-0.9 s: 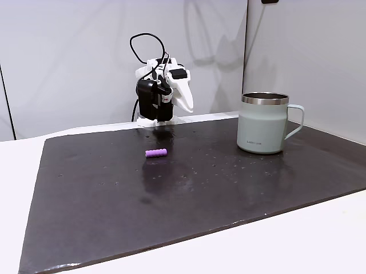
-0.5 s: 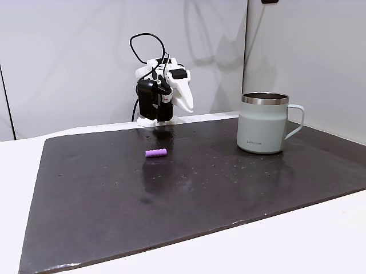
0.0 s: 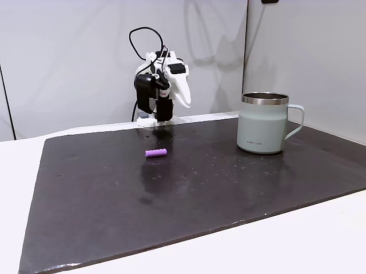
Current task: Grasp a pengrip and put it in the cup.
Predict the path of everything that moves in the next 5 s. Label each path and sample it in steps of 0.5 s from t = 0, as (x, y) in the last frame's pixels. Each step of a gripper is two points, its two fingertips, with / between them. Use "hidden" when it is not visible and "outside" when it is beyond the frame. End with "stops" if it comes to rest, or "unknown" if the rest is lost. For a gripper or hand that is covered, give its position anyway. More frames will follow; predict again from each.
purple pen grip: (156, 153) (156, 153) (156, 153) (156, 153) (156, 153) (156, 153) (154, 127) (161, 90) (202, 60) (249, 62) hidden
white robot gripper: (189, 104)/(188, 108) (173, 79)/(172, 90) (160, 88)/(159, 96) (156, 125)/(154, 124) (154, 155)/(152, 149) (152, 158)/(152, 153) (149, 129)/(149, 126) (157, 91)/(156, 89) (198, 60)/(195, 61) (248, 62)/(243, 65) (278, 64)/(258, 75)

